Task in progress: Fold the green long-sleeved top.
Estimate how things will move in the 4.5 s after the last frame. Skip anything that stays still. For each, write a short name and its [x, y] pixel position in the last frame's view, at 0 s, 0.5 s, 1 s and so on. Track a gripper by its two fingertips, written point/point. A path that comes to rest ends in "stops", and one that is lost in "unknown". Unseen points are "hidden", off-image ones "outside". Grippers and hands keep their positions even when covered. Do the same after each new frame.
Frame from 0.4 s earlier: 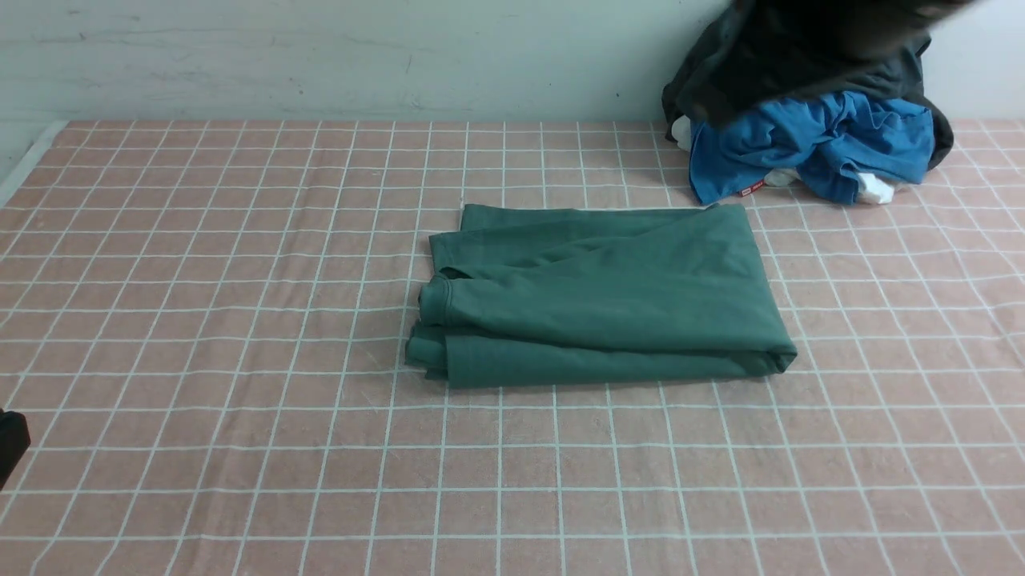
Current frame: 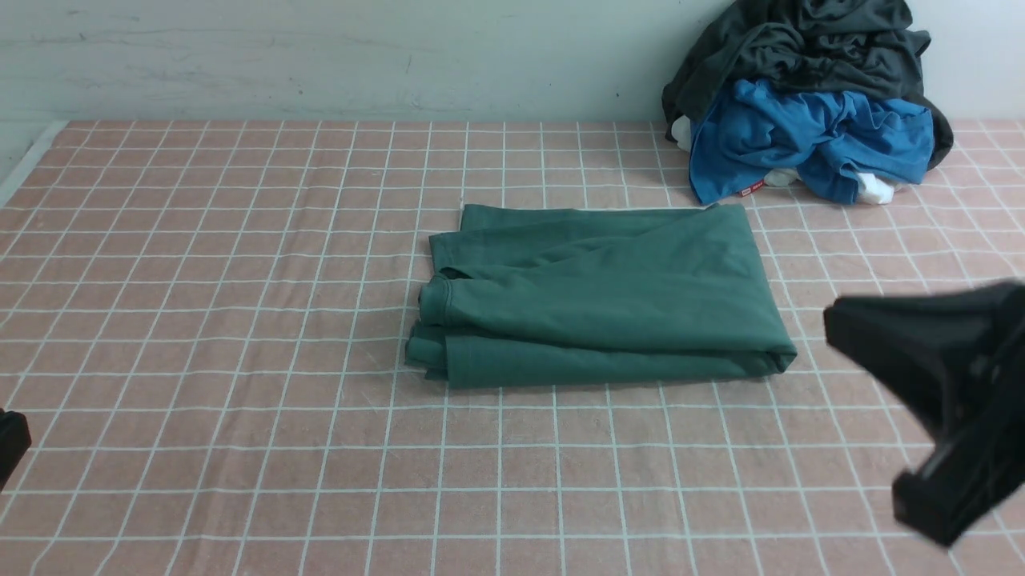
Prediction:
robot's left gripper: [23, 432]/[23, 432] [24, 432]/[24, 432] [24, 432]/[24, 432] [24, 432]/[24, 432] [24, 433]/[24, 433] [40, 511]/[40, 511] outside stops
robot's right gripper: [836, 316]/[836, 316] outside [978, 520]/[978, 520] outside stops

